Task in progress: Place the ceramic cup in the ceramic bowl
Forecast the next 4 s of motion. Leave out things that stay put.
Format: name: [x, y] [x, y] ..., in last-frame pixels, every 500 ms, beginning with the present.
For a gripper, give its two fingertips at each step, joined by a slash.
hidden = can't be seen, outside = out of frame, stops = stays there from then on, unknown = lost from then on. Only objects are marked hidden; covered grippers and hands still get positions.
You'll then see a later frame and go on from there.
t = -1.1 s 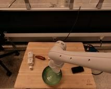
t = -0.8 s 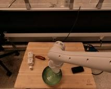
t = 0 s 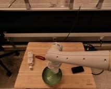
white ceramic cup: [53, 67] [53, 68] [52, 68] [52, 69] [52, 69] [52, 69] [52, 70] [53, 70] [53, 71]
robot's right gripper: [56, 69]/[55, 69] [55, 70]/[55, 69] [55, 70]/[54, 70] [54, 70]/[54, 70] [54, 71]/[54, 70] [55, 72]/[53, 70] [57, 73]/[52, 70] [58, 74]/[51, 69] [58, 74]/[51, 68]

